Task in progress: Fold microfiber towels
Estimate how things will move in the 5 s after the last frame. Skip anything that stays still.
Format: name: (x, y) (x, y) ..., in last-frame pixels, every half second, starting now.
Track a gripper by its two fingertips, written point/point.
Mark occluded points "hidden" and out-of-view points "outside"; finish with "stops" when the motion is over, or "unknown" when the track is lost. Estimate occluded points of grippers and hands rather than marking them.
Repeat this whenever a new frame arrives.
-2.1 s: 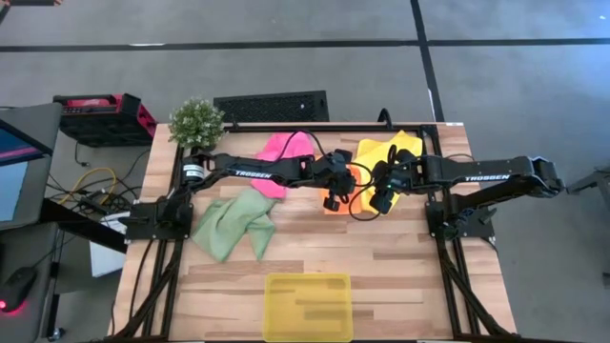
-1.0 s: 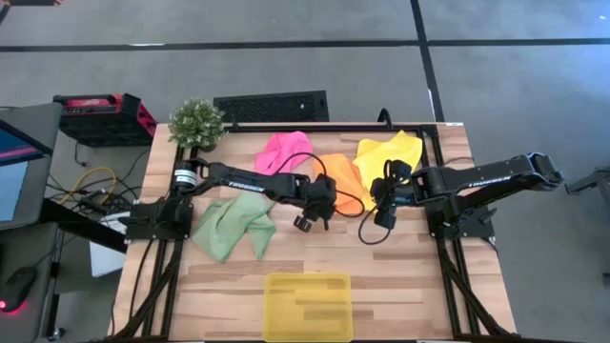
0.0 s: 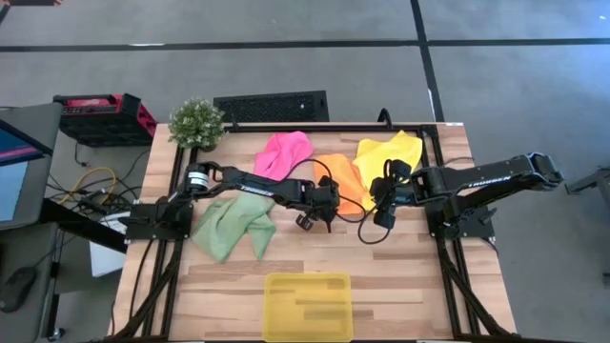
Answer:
orange microfiber towel: (339, 183) (337, 185) (323, 202) (315, 236) (311, 263) (306, 275) (304, 280) (304, 282) (306, 285) (307, 286) (309, 289)
robot's left gripper: (327, 202)/(323, 209) (322, 207)/(322, 207) (310, 223)/(310, 223) (307, 254)/(307, 254) (305, 279)/(305, 279) (298, 300)/(298, 300) (298, 316)/(298, 316) (305, 323)/(305, 323) (313, 320)/(313, 320) (315, 327)/(315, 327) (320, 327)/(320, 327)
robot's right gripper: (372, 199)/(376, 188) (373, 199)/(376, 188) (376, 200)/(379, 188) (376, 200)/(380, 188) (374, 199)/(378, 188) (372, 205)/(374, 194) (364, 235)/(363, 222) (362, 240)/(361, 228) (363, 244)/(361, 231) (364, 245)/(361, 233) (365, 249)/(362, 236)

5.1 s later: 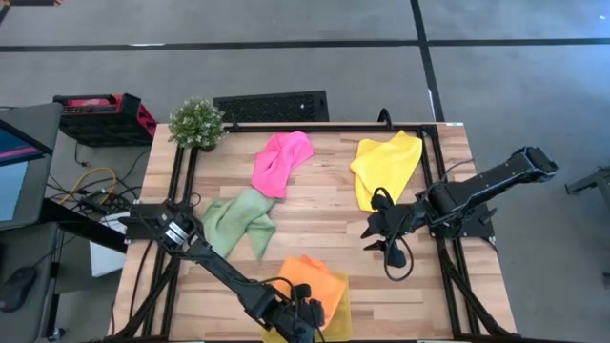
orange microfiber towel: (309, 290) (310, 293) (312, 296) (312, 302) stops
robot's left gripper: (319, 328)/(319, 328) (322, 327)/(322, 327) (322, 330)/(322, 330) (323, 329)/(323, 334) (323, 327)/(321, 341) (308, 281)/(309, 294) (301, 237)/(301, 249) (299, 187)/(301, 199) (293, 165)/(295, 177) (292, 158)/(294, 170) (292, 158)/(294, 170)
robot's right gripper: (365, 249)/(362, 236) (366, 251)/(363, 239) (366, 251)/(363, 239) (366, 251)/(363, 239) (366, 251)/(363, 239) (364, 241)/(362, 228) (366, 218)/(366, 207) (359, 188)/(362, 178) (354, 175)/(358, 166) (352, 170)/(355, 162) (354, 163)/(354, 162)

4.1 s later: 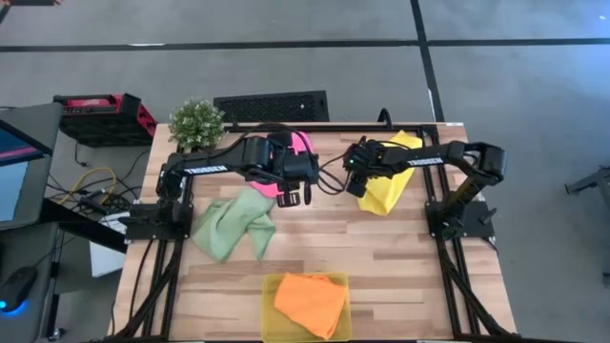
yellow microfiber towel: (386, 172) (385, 172) (383, 172) (382, 172) (378, 171) (378, 171) (378, 171) (378, 171) (378, 169) (376, 163) (376, 161)
robot's left gripper: (293, 164)/(295, 176) (292, 158)/(294, 170) (292, 159)/(295, 171) (305, 170)/(306, 181) (345, 191)/(345, 202) (362, 194)/(364, 205) (385, 188)/(389, 199) (380, 179)/(386, 188) (380, 185)/(385, 194) (375, 192)/(378, 202) (373, 193)/(376, 202)
robot's right gripper: (354, 175)/(358, 165) (352, 168)/(354, 162) (355, 160)/(355, 159) (375, 149)/(375, 149) (390, 145)/(390, 145) (390, 144)/(390, 144) (390, 144)/(390, 144) (390, 144)/(391, 143) (390, 141)/(390, 141) (393, 129)/(393, 129) (398, 122)/(398, 122)

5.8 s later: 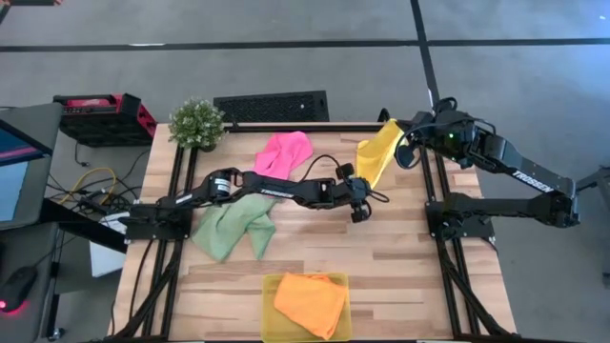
yellow microfiber towel: (376, 157) (376, 156) (366, 151) (356, 146) (347, 144) (345, 156) (340, 170) (334, 184) (334, 188) (334, 185) (334, 183)
robot's left gripper: (368, 187)/(369, 193) (360, 189)/(362, 194) (355, 189)/(355, 190) (331, 154)/(331, 154) (307, 108)/(307, 108) (296, 126)/(296, 126) (289, 180)/(289, 180) (287, 219)/(287, 219) (287, 203)/(287, 203) (287, 185)/(287, 185) (289, 177)/(289, 177)
robot's right gripper: (398, 122)/(398, 122) (398, 122)/(398, 122) (397, 122)/(398, 122) (401, 120)/(401, 119) (394, 110)/(394, 110) (395, 129)/(396, 129) (390, 175)/(390, 175) (390, 210)/(390, 209) (389, 194)/(389, 193) (386, 176)/(386, 176) (384, 169)/(385, 169)

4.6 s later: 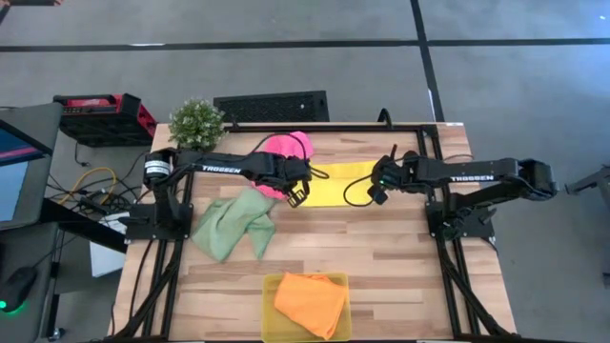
robot's left gripper: (288, 183)/(288, 183) (291, 176)/(291, 176) (293, 172)/(293, 172) (288, 161)/(292, 166) (283, 157)/(288, 163) (280, 159)/(283, 166) (285, 173)/(286, 181) (293, 191)/(292, 199) stops
robot's right gripper: (385, 174)/(386, 173) (385, 166)/(386, 166) (384, 163)/(386, 162) (382, 159)/(389, 153) (381, 161)/(391, 153) (379, 165)/(388, 156) stops

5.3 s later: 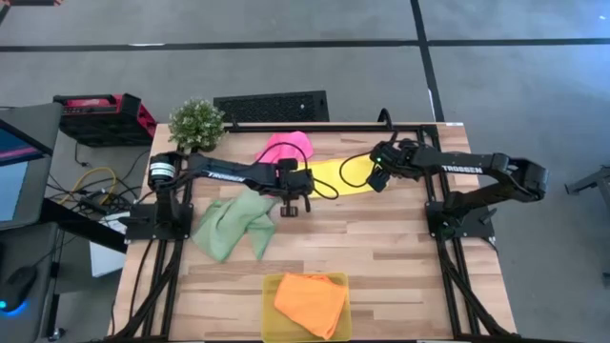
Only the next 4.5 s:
yellow microfiber towel: (336, 177) (342, 177) (348, 176) (354, 174) (357, 173) stops
robot's left gripper: (297, 189)/(297, 189) (318, 183)/(318, 183) (339, 176)/(339, 176) (356, 163)/(356, 163) (370, 163)/(370, 163) (374, 165)/(374, 165) (373, 162)/(373, 163) (372, 154)/(370, 161) (346, 163)/(345, 171) (327, 174)/(325, 183)
robot's right gripper: (378, 168)/(386, 159) (386, 162)/(395, 153) (389, 165)/(398, 156) (387, 169)/(395, 159) (389, 166)/(397, 157) (390, 165)/(398, 156) (390, 165)/(398, 156) (389, 165)/(398, 156) (377, 188)/(380, 176) (360, 191)/(363, 179)

